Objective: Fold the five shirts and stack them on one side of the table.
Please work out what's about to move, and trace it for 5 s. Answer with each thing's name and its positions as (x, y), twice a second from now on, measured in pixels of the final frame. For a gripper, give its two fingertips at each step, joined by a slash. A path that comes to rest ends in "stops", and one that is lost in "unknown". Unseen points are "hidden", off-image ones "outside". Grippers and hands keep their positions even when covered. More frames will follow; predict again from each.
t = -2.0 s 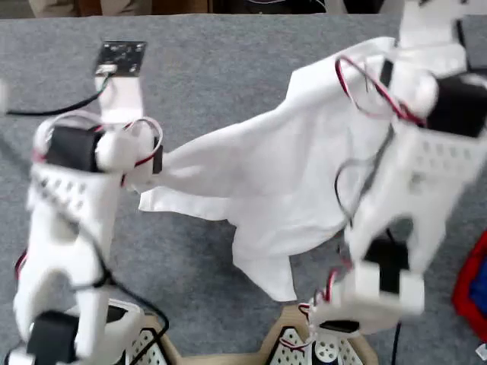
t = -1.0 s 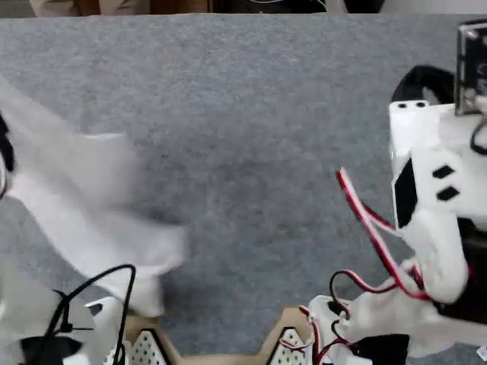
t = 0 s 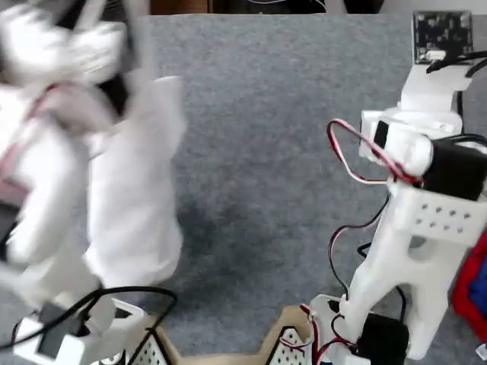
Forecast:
white printed T-shirt: (135, 167) (215, 151) (189, 187) (182, 188) (174, 188) stops
left gripper: (90, 2)/(108, 2) (128, 55)/(142, 56) (76, 199)/(84, 198) (61, 217)/(68, 215) (37, 227)/(44, 224) (42, 223)/(49, 220) stops
right gripper: (391, 134)/(403, 135) (373, 154)/(387, 155) (275, 155)/(291, 152) (239, 158)/(255, 153) (247, 142)/(268, 139) (245, 169)/(269, 164) (236, 202)/(259, 194) (234, 194)/(257, 187) (233, 212)/(255, 205) (233, 221)/(250, 215) (234, 224)/(245, 222)

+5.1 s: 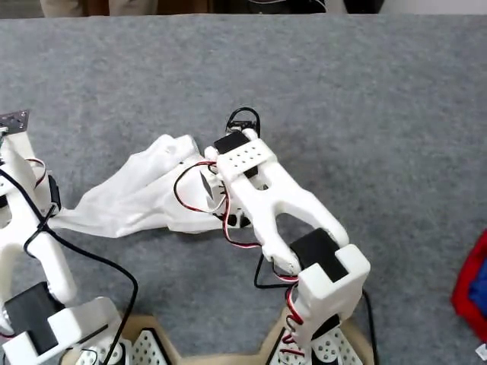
white printed T-shirt: (172, 191) (173, 185) (188, 161) (225, 112) (250, 177) (237, 178) (226, 153) (224, 154) (223, 154) (224, 167) (227, 178)
left gripper: (44, 222)/(51, 219) (36, 187)/(43, 184) (27, 136)/(37, 133) (17, 61)/(36, 58) (3, 155)/(7, 156) (5, 158)/(21, 152) (73, 127)/(86, 124) (98, 109)/(108, 108) (103, 109)/(111, 107) (113, 140)/(119, 139) (111, 161)/(118, 160)
right gripper: (234, 225)/(243, 223) (247, 183)/(255, 181) (294, 119)/(308, 119) (395, 20)/(420, 27) (473, 46)/(478, 54) (429, 12)/(454, 13) (312, 7)/(326, 7) (278, 31)/(287, 32) (277, 43)/(286, 44) (286, 70)/(295, 71) (298, 102)/(307, 103)

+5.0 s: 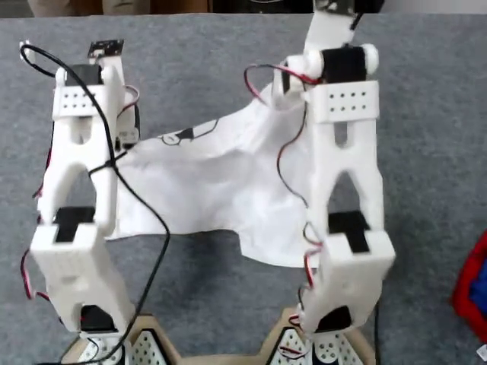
white printed T-shirt: (227, 178) (228, 184) (228, 190) (228, 192) (228, 192) (228, 194) (227, 195) (227, 195) (227, 195) (227, 194) (227, 190)
left gripper: (111, 161)/(118, 160) (111, 190)/(118, 190) (108, 186)/(115, 185) (112, 193)/(119, 192) (112, 196)/(119, 195) (113, 210)/(119, 210) (116, 219)/(164, 212) (99, 172)/(135, 169) (114, 185)/(125, 184) (118, 205)/(126, 205) (101, 228)/(109, 228)
right gripper: (298, 102)/(307, 103) (309, 169)/(318, 169) (310, 237)/(320, 237) (320, 251)/(328, 252) (318, 251)/(327, 252) (318, 252)/(328, 252) (317, 249)/(341, 242) (321, 228)/(344, 210) (292, 170)/(311, 156) (281, 157)/(295, 148) (294, 154)/(304, 147)

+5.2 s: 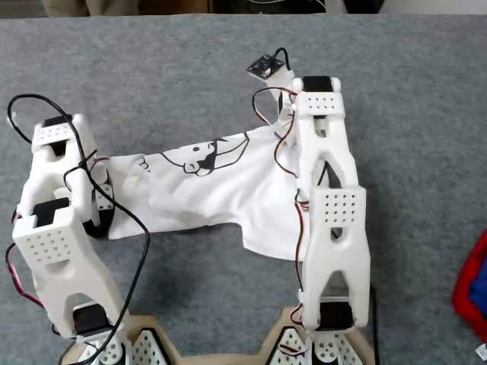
white printed T-shirt: (227, 189) (227, 189) (227, 189) (227, 189) (226, 189) (225, 189) (224, 190) (221, 190) (222, 185) (223, 180) (223, 179)
left gripper: (94, 236)/(102, 237) (127, 179)/(134, 179) (152, 167)/(159, 167) (146, 198)/(153, 199) (129, 208)/(136, 209) (118, 214)/(126, 214) (129, 219)/(136, 220) (110, 203)/(117, 204) (110, 170)/(116, 170) (110, 150)/(116, 149) (107, 137)/(113, 136)

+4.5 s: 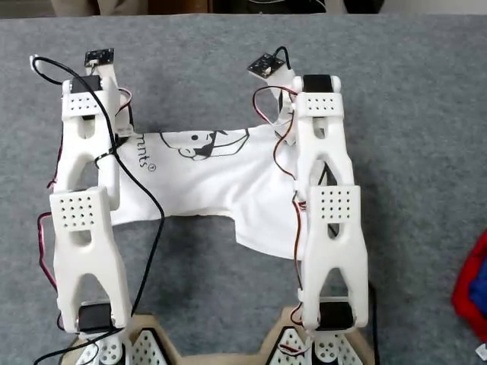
left gripper: (110, 150)/(116, 149) (107, 137)/(113, 136) (102, 140)/(109, 139) (91, 131)/(100, 129) (81, 121)/(92, 120) (73, 139)/(86, 137) (71, 198)/(83, 196) (61, 226)/(72, 223) (59, 230)/(70, 227) stops
right gripper: (300, 152)/(307, 146) (300, 152)/(307, 146) (300, 152)/(307, 146) (308, 138)/(316, 132) (316, 124)/(324, 117) (321, 145)/(328, 137) (321, 218)/(325, 208) (300, 262)/(302, 244) (286, 264)/(289, 240) (281, 256)/(284, 240) (284, 227)/(287, 215)

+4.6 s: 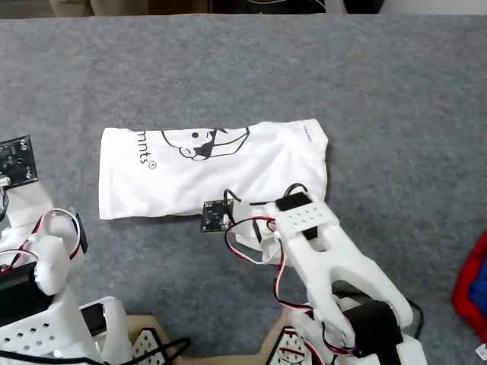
white printed T-shirt: (221, 178) (219, 175) (217, 172) (215, 170) stops
left gripper: (59, 230)/(70, 227) (58, 230)/(69, 227) (57, 230)/(68, 227) (56, 230)/(67, 227) (56, 230)/(67, 227) (57, 230)/(68, 227) (63, 228)/(74, 225) (66, 227)/(78, 224) (67, 227)/(78, 224) (93, 221)/(106, 221) (136, 212)/(152, 214)
right gripper: (280, 254)/(283, 240) (285, 221)/(288, 209) (290, 187)/(293, 177) (295, 154)/(298, 146) (294, 142)/(298, 130) (309, 146)/(316, 134) (316, 190)/(323, 182) (298, 202)/(303, 195) (271, 178)/(276, 172) (273, 164)/(279, 158) (295, 155)/(301, 149)

